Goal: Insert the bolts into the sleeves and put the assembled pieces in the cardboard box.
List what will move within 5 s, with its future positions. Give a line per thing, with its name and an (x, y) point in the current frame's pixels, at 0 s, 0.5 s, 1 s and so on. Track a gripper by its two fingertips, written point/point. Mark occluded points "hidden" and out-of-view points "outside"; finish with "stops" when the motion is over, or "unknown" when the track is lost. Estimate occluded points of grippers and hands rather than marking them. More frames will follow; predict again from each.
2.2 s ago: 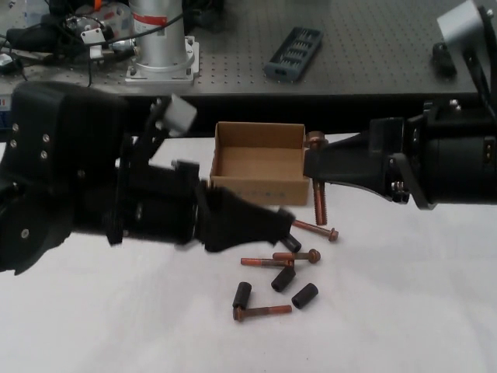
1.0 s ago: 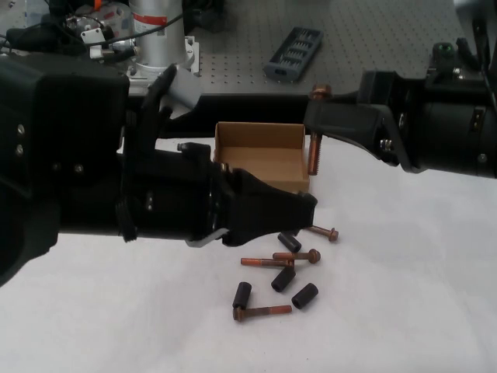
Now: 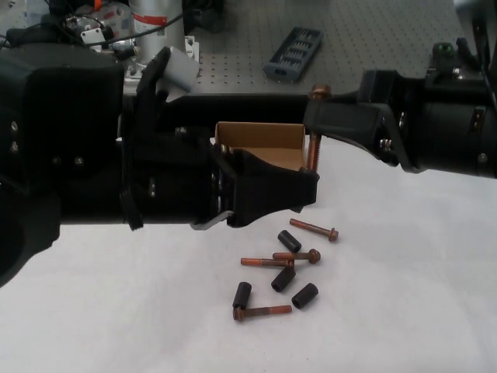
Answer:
copper-colored bolt: (317, 130) (319, 126) (322, 121) (323, 114) (321, 96) (320, 92) (319, 93) (318, 94) (318, 96) (317, 100) (315, 106)
black sleeve: (301, 190) (297, 180) (293, 170) (291, 161) (300, 152) (302, 157) (301, 159) (300, 158) (300, 155) (299, 149) (299, 143)
robot's left gripper: (302, 180)/(312, 182) (301, 173)/(311, 175) (290, 158)/(300, 159) (290, 157)/(300, 158) (301, 141)/(311, 142) (301, 152)/(310, 152) (300, 154)/(309, 155) (297, 150)/(306, 151) (295, 145)/(305, 146) (292, 139)/(302, 140) (292, 127)/(303, 129)
robot's right gripper: (317, 111)/(320, 113) (320, 108)/(322, 111) (330, 98)/(333, 102) (328, 81)/(331, 84) (325, 74)/(328, 77) (323, 72)/(326, 75) (322, 73)/(325, 75) (319, 74)/(322, 77) (319, 80)/(322, 83) (319, 80)/(322, 83) (312, 100)/(315, 103)

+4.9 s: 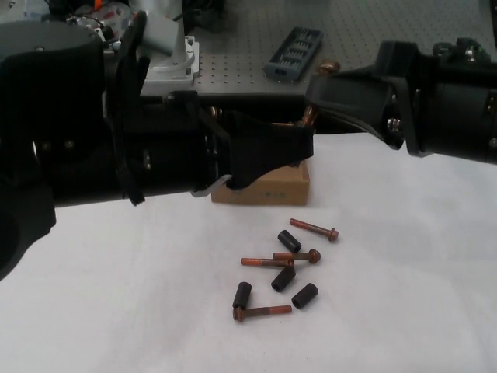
copper-colored bolt: (315, 105) (311, 113) (281, 127) (259, 126) (258, 118) (262, 165) (265, 170) stops
black sleeve: (298, 145) (300, 138) (287, 111) (265, 113) (262, 110) (265, 159) (268, 165) (270, 169) stops
robot's left gripper: (292, 131)/(303, 132) (294, 127)/(305, 128) (284, 107)/(294, 108) (260, 108)/(271, 110) (264, 109)/(273, 109) (264, 153)/(276, 153) (269, 134)/(281, 135) (249, 136)/(250, 136) (184, 247)/(185, 247) (126, 300)/(127, 301) (127, 288)/(128, 288)
robot's right gripper: (315, 96)/(318, 99) (313, 106)/(316, 109) (308, 114)/(325, 127) (362, 187)/(382, 191) (416, 209)/(418, 210) (416, 211)/(418, 211) (416, 211)/(418, 211) (421, 231)/(423, 231) (425, 247)/(427, 247) (417, 248)/(418, 248) (349, 237)/(368, 251)

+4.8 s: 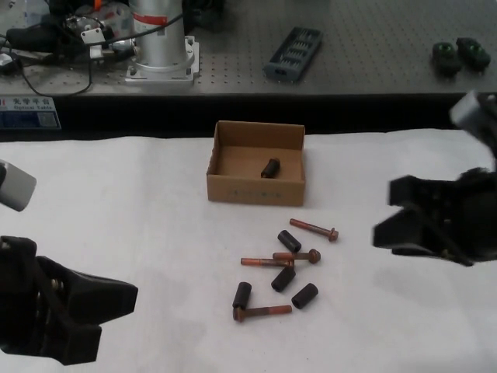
copper-colored bolt: (315, 229) (315, 229) (315, 229) (315, 229) (315, 229) (312, 224) (309, 218) (330, 207) (350, 197) (335, 239) (358, 272)
robot's left gripper: (127, 290)/(127, 290) (128, 285)/(128, 285) (128, 285)/(128, 285) (132, 262)/(132, 262) (133, 248)/(134, 248) stops
robot's right gripper: (374, 237)/(391, 246) (320, 201)/(334, 218) (315, 204)/(319, 224) (321, 217)/(323, 236) (328, 224)/(329, 243) (324, 222)/(324, 234) (322, 222)/(322, 230) (334, 221)/(335, 228) (363, 199)/(369, 206) (353, 234)/(361, 238) (391, 286)/(398, 285)

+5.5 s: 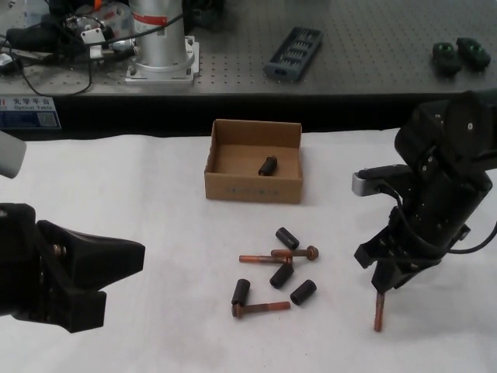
copper-colored bolt: (381, 305) (379, 304) (377, 304) (375, 303) (375, 303) (375, 304) (383, 301) (424, 287) (465, 273) (471, 272) (469, 274)
robot's left gripper: (133, 248)/(134, 248) (133, 248)/(134, 248) (133, 248)/(134, 248) (133, 248)/(134, 248) (132, 247)/(132, 247) (132, 247)/(132, 247) (134, 253)/(134, 253) (183, 278)/(184, 278) (236, 275)/(255, 289) (244, 265)/(263, 274) (237, 280)/(256, 290)
robot's right gripper: (383, 285)/(390, 283) (389, 295)/(409, 289) (369, 308)/(393, 310) (358, 289)/(382, 289) (358, 295)/(381, 294) (369, 299)/(377, 299) (370, 296)/(375, 296) (406, 264)/(411, 263) (462, 255)/(468, 254) (462, 265)/(468, 264) (459, 262)/(465, 261)

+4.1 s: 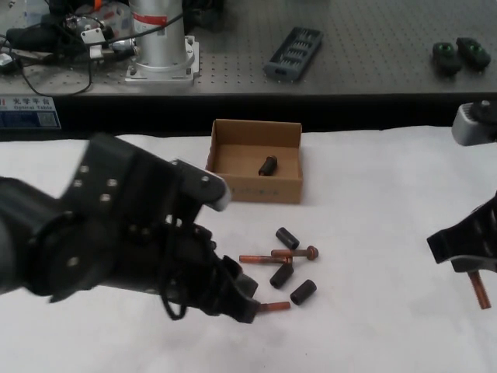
copper-colored bolt: (473, 270) (471, 273) (469, 275) (466, 276) (466, 276) (452, 261) (418, 222) (375, 175) (332, 127) (314, 109) (313, 110)
black sleeve: hidden hidden hidden hidden (245, 301) (249, 285) (261, 259) (276, 231) (291, 204) (298, 190) (299, 185)
copper-colored bolt: (260, 309) (260, 309) (260, 309) (260, 310) (261, 313) (265, 324) (268, 329) stops
robot's left gripper: (237, 276)/(256, 289) (244, 262)/(263, 271) (237, 281)/(256, 290) (238, 286)/(256, 295) (241, 289)/(253, 293) (242, 297)/(253, 301) (274, 250)/(285, 253) (303, 211)/(310, 213) (299, 200)/(308, 202) (298, 183)/(306, 185) (298, 184)/(307, 185)
robot's right gripper: (465, 260)/(471, 259) (462, 265)/(468, 264) (459, 262)/(465, 261) (459, 262)/(465, 260) (459, 262)/(465, 260) (449, 247)/(454, 246) (376, 171)/(380, 172) (323, 95)/(326, 97) (313, 89)/(316, 93) (312, 91)/(314, 94) (308, 94)/(310, 97)

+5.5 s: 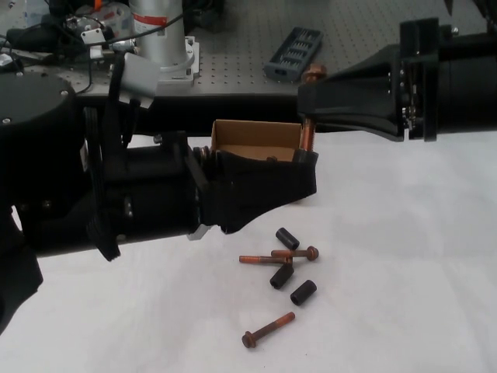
copper-colored bolt: (265, 170) hidden hidden hidden hidden (265, 170) (269, 171) (275, 173) (283, 176) stops
black sleeve: (268, 166) hidden hidden hidden hidden (268, 166) (272, 168) (279, 170) (287, 173) stops
copper-colored bolt: (310, 114) (307, 117) (308, 142) (282, 165) (267, 156) (252, 148) (251, 154) (258, 171) stops
black sleeve: (301, 173) (296, 162) (300, 166) (286, 149) (271, 144) (255, 139) (253, 148) (259, 166) stops
robot's left gripper: (298, 170)/(307, 172) (291, 157)/(300, 158) (292, 162)/(301, 164) (285, 153)/(295, 154) (236, 127)/(244, 125) (249, 127)/(256, 125) (244, 144)/(256, 142) (259, 136)/(263, 135) (227, 166)/(227, 166) (164, 315)/(165, 315) (140, 311)/(140, 311)
robot's right gripper: (308, 99)/(310, 102) (310, 103)/(312, 106) (313, 132)/(315, 134) (310, 135)/(326, 147) (344, 220)/(365, 217) (387, 232)/(388, 232) (385, 227)/(386, 227) (394, 250)/(396, 250) (424, 292)/(426, 291) (426, 293)/(428, 292) (399, 231)/(400, 229)

